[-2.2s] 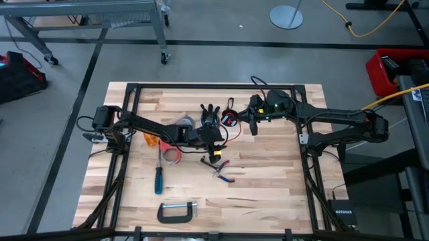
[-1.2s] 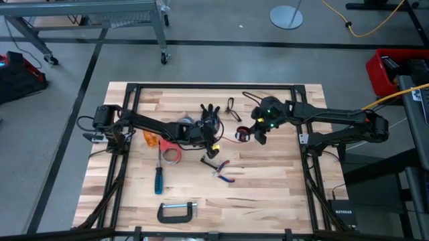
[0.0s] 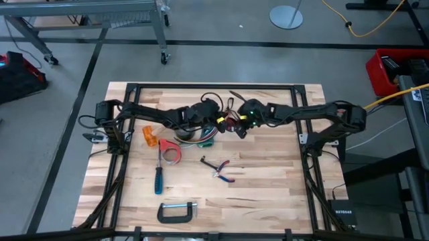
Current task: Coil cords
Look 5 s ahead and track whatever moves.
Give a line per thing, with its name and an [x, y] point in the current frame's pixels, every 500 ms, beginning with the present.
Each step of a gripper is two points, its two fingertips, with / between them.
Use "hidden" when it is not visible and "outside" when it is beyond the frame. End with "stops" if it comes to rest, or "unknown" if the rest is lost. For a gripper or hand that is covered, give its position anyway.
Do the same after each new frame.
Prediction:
black spool of red wire: [230, 123] [224, 114] [221, 112] [225, 118] [233, 125] [236, 131] [236, 135] [237, 135] [237, 136] [236, 134] [235, 132]
robot's left gripper: [228, 113]/[228, 113] [229, 121]/[229, 121] [224, 127]/[224, 127] [223, 132]/[223, 132] [225, 135]/[225, 135] [228, 131]/[228, 131] [229, 134]/[229, 134] [229, 137]/[229, 137] [229, 138]/[230, 140] [229, 139]/[230, 141] [228, 142]/[228, 144]
robot's right gripper: [236, 125]/[237, 124] [225, 113]/[225, 113] [224, 110]/[224, 110] [228, 115]/[228, 115] [239, 126]/[239, 126] [241, 132]/[241, 132] stops

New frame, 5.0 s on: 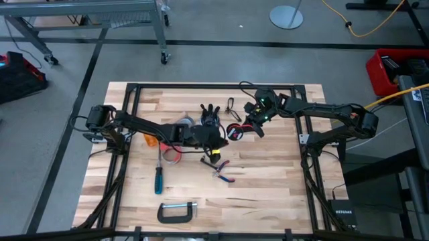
black spool of red wire: [235, 132] [235, 133] [237, 138] [238, 143] [237, 141] [233, 138] [231, 137] stops
robot's left gripper: [228, 142]/[228, 144] [228, 141]/[228, 143] [227, 137]/[228, 139] [230, 139]/[231, 141] [226, 130]/[227, 131] [226, 135]/[227, 136] [225, 136]/[225, 138] [223, 137]/[224, 138] [220, 138]/[221, 140] [219, 135]/[219, 136] [194, 114]/[194, 116]
robot's right gripper: [238, 132]/[238, 132] [238, 132]/[238, 132] [241, 135]/[241, 135] [240, 143]/[240, 143] [244, 139]/[244, 139] [237, 139]/[237, 139] [237, 142]/[237, 142] [233, 137]/[235, 136] [235, 133]/[239, 132] [241, 130]/[244, 130] [249, 118]/[250, 116]

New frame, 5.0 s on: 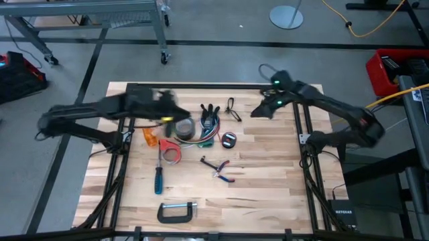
robot's left gripper: [194, 114]/[194, 116] [144, 112]/[144, 114] [156, 126]/[156, 127] [165, 138]/[165, 140] [167, 140]/[166, 142] [167, 140]/[166, 142] [169, 141]/[168, 143] [171, 140]/[171, 142] [171, 139]/[171, 141] [168, 136]/[168, 138] [166, 135]/[166, 137]
robot's right gripper: [249, 118]/[250, 116] [284, 116]/[282, 109] [304, 125]/[303, 117] [282, 125]/[280, 118] [272, 128]/[270, 122] [270, 130]/[268, 124] [265, 139]/[264, 133] stops

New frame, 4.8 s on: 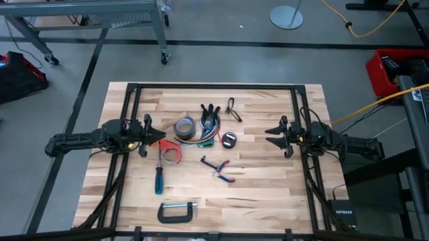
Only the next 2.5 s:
robot's right gripper: [265, 139]/[264, 132] [265, 139]/[264, 132] [265, 135]/[264, 128] [265, 127]/[266, 121] stops

